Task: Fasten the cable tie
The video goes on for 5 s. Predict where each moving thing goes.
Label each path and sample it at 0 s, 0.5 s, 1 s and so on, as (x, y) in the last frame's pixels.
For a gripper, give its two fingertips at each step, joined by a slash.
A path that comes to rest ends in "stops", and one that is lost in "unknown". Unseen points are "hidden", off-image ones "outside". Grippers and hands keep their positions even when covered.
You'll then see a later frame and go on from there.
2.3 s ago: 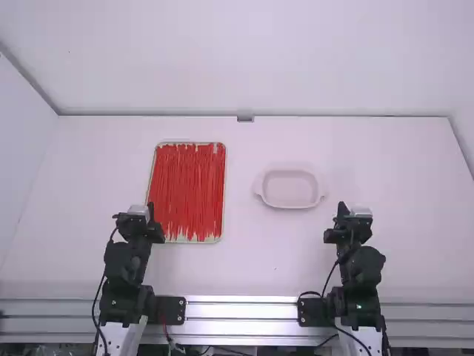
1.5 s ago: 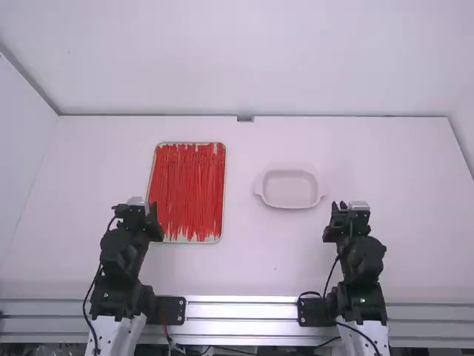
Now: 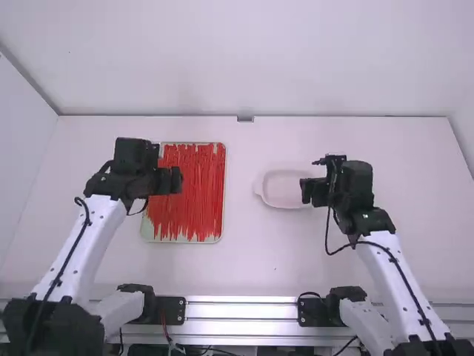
robot's left gripper: (153, 181)/(182, 179) (153, 179)/(184, 177) (153, 180)/(184, 176) (154, 175)/(185, 171) (154, 174)/(185, 171) (154, 163)/(185, 160) (166, 137)/(195, 133) (177, 139)/(203, 135) (181, 148)/(204, 144) (182, 158)/(204, 155) (185, 157)/(200, 156)
robot's right gripper: (301, 181)/(331, 177) (298, 180)/(329, 176) (296, 181)/(326, 176) (295, 180)/(326, 175) (295, 179)/(326, 175) (285, 175)/(314, 168) (265, 183)/(291, 171) (258, 188)/(282, 174) stops

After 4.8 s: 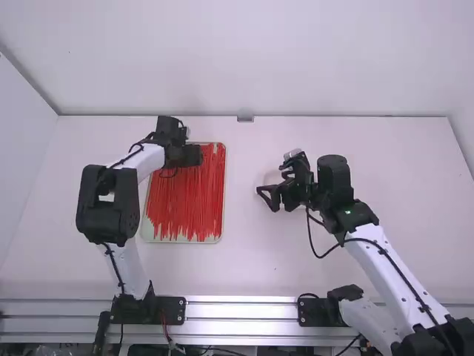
robot's left gripper: (183, 160)/(202, 158) (187, 160)/(199, 158) (186, 158)/(197, 156) (186, 158)/(197, 156) (187, 159)/(197, 157) (187, 159)/(198, 157) (188, 161)/(198, 159) (190, 162)/(196, 161) (190, 162)/(193, 161) stops

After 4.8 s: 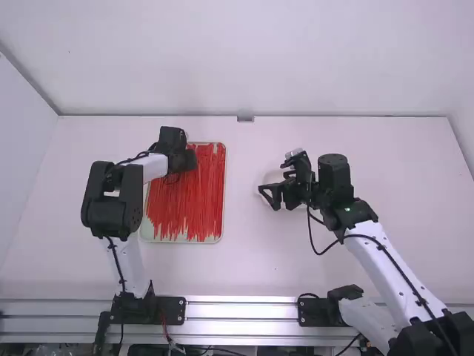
red cable tie: (186, 189) (185, 188) (184, 186) (181, 182) (177, 178) (177, 182) (181, 192) (197, 192) (220, 188) (236, 187) (239, 186)
robot's left gripper: (191, 161)/(192, 161) (191, 160)/(192, 160) (191, 155)/(192, 155) (190, 149)/(191, 149) (175, 120)/(176, 120) (165, 126)/(166, 126) (177, 151)/(177, 151) (191, 149)/(192, 149) (216, 147)/(217, 147) (235, 142)/(236, 142) (238, 141)/(239, 142)
robot's right gripper: (260, 188)/(284, 174) (260, 188)/(283, 174) (260, 188)/(283, 174) (260, 188)/(283, 174) (260, 188)/(283, 174) (259, 188)/(282, 173) (254, 191)/(274, 175) (254, 181)/(273, 166) (237, 185)/(255, 165) (226, 180)/(246, 163) (233, 171)/(244, 163)

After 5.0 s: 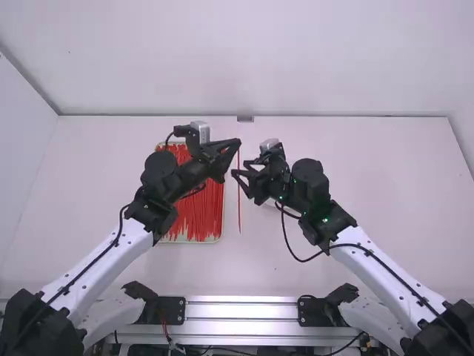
red cable tie: (239, 186) (241, 186) (249, 183) (273, 176) (291, 169) (283, 164) (277, 159) (272, 156) (267, 157) (261, 158) (261, 158)
robot's left gripper: (238, 141)/(239, 142) (240, 142)/(241, 142) (236, 141)/(244, 145) (212, 134)/(227, 139) (208, 114)/(225, 131) (234, 108)/(235, 134) (246, 116)/(242, 141) (258, 121)/(255, 141) (262, 116)/(259, 136) (269, 121)/(266, 136) (269, 125)/(268, 133)
robot's right gripper: (233, 171)/(244, 163) (238, 167)/(239, 166) (242, 164)/(242, 164) (275, 153)/(275, 153) (293, 152)/(293, 152) (283, 152)/(283, 152) (273, 145)/(273, 145) (270, 143)/(270, 143) (265, 144)/(265, 144) (260, 144)/(260, 144) (260, 144)/(260, 144)

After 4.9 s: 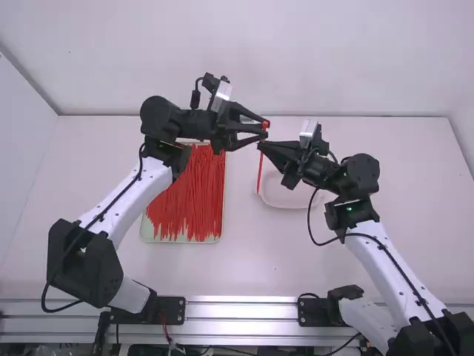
red cable tie: (261, 157) (261, 159) (261, 159) (253, 155) (242, 152) (234, 150) (231, 149) (237, 157) (245, 163) stops
robot's left gripper: (269, 124)/(267, 134) (268, 129)/(268, 129) (268, 129)/(268, 129) (261, 121)/(261, 121) (242, 108)/(242, 108) (239, 104)/(239, 104) (230, 97)/(230, 97) (238, 109)/(238, 109) (248, 116)/(248, 116) stops
robot's right gripper: (260, 144)/(260, 144) (260, 144)/(260, 144) (252, 159)/(269, 127) (251, 162)/(269, 127) (251, 165)/(270, 126) (244, 183)/(252, 145) (254, 193)/(255, 163) (260, 196)/(261, 170) (254, 200)/(253, 183) (248, 195)/(246, 187) (256, 194)/(256, 188)

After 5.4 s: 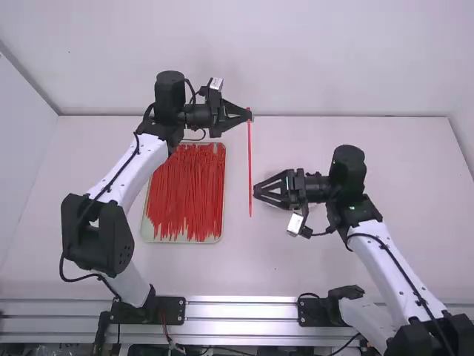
robot's right gripper: (255, 194)/(255, 189) (249, 190)/(248, 186) stops

